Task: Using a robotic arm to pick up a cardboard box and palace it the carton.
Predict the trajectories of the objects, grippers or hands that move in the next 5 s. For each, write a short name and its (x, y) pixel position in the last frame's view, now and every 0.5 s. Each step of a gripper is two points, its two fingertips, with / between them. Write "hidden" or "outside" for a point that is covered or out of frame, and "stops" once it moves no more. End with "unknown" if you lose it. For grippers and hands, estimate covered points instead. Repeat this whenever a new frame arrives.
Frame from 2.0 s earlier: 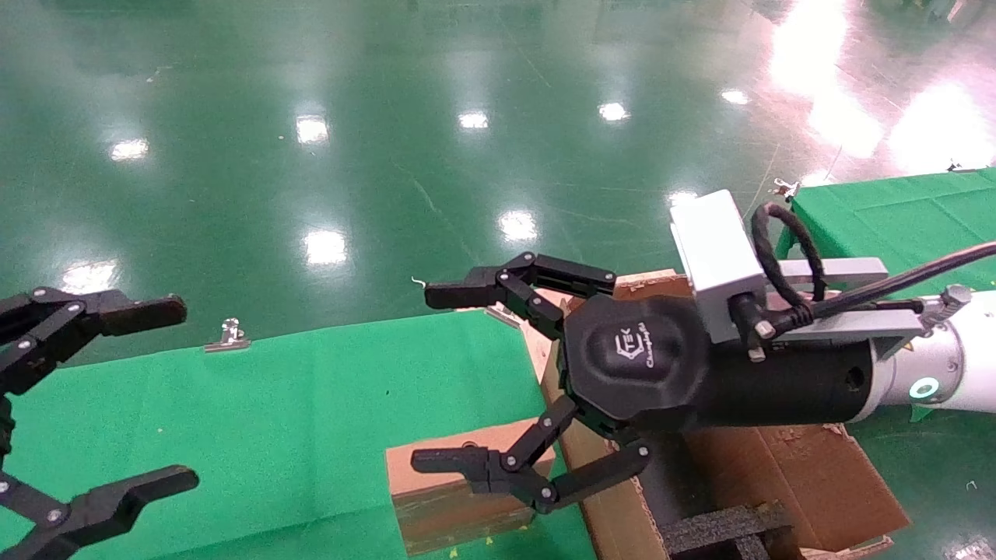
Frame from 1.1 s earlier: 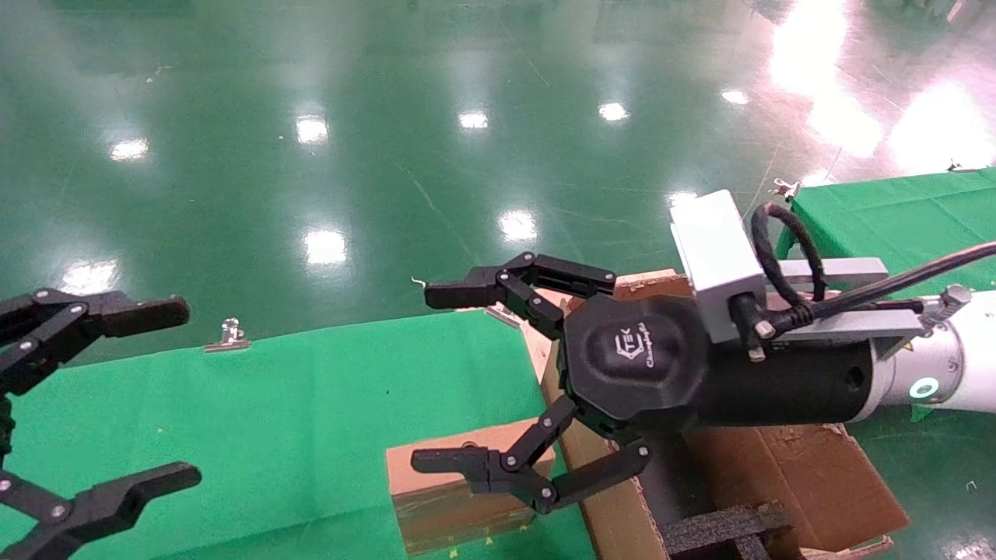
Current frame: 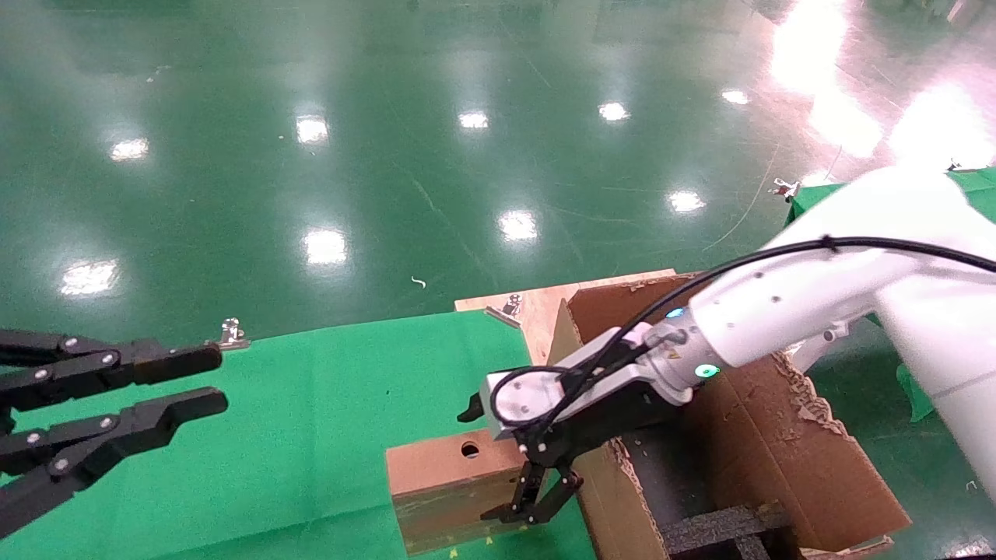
small brown cardboard box: (470, 485) (470, 485) (470, 487) (472, 495) (476, 462) (529, 249) (693, 252) (773, 331) (769, 317) (774, 342) (777, 367)
robot's left gripper: (143, 411)/(138, 364) (144, 392)/(143, 381) (144, 401)/(141, 372) (136, 434)/(127, 348) (119, 464)/(107, 331) (110, 476)/(98, 325) stops
robot's right gripper: (488, 502)/(467, 426) (508, 502)/(478, 433) (506, 500)/(479, 437) (496, 493)/(478, 451) (492, 418)/(484, 397) (558, 253)/(554, 232) (711, 250)/(710, 229) (788, 315)/(790, 296) (784, 315)/(792, 299) (786, 329)/(800, 322) (795, 332)/(810, 327)

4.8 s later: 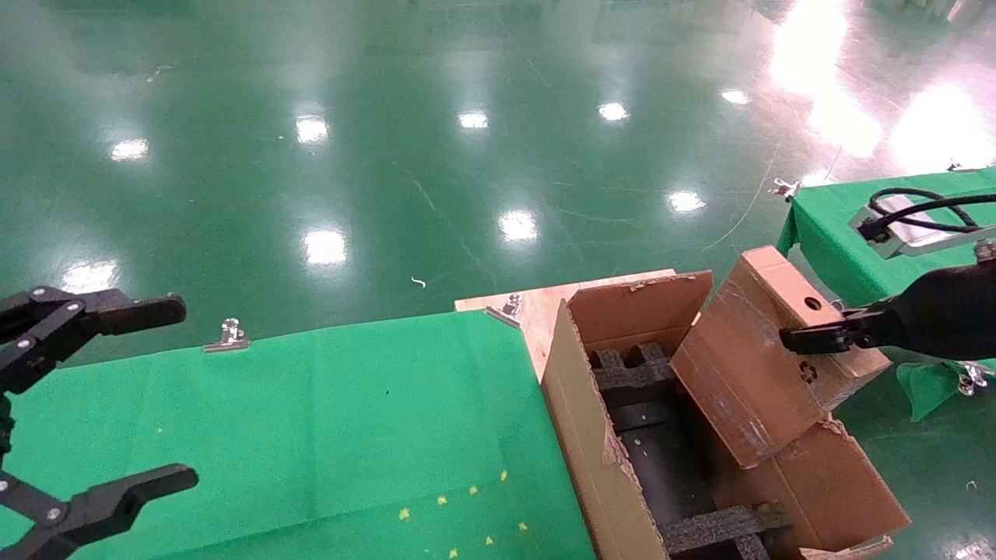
small brown cardboard box: (777, 356) (777, 382) (769, 403) (752, 417) (741, 432) (738, 442) (733, 445) (723, 450) (712, 455) stops
robot's right gripper: (791, 328)/(805, 323) (793, 349)/(809, 345) (773, 375)/(788, 372) (749, 394)/(762, 391) (733, 419)/(746, 415) (732, 433)/(745, 431) (732, 431)/(749, 427) (725, 393)/(758, 385) (648, 285)/(695, 273) (549, 274)/(594, 264) (529, 287)/(572, 271)

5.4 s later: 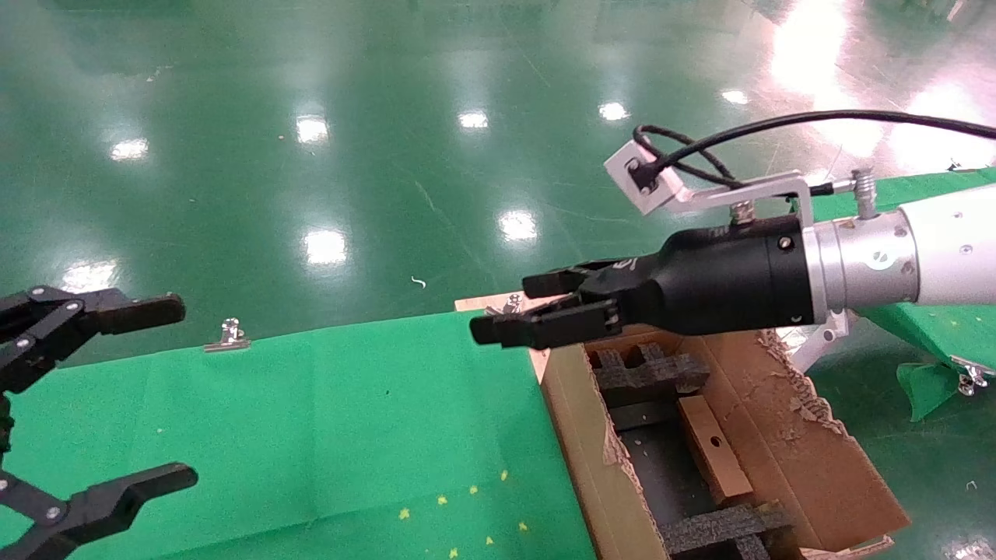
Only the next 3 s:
robot's right gripper: (492, 317)/(529, 284) (454, 357)/(481, 297) (433, 397)/(448, 303) (435, 429)/(441, 302) stops

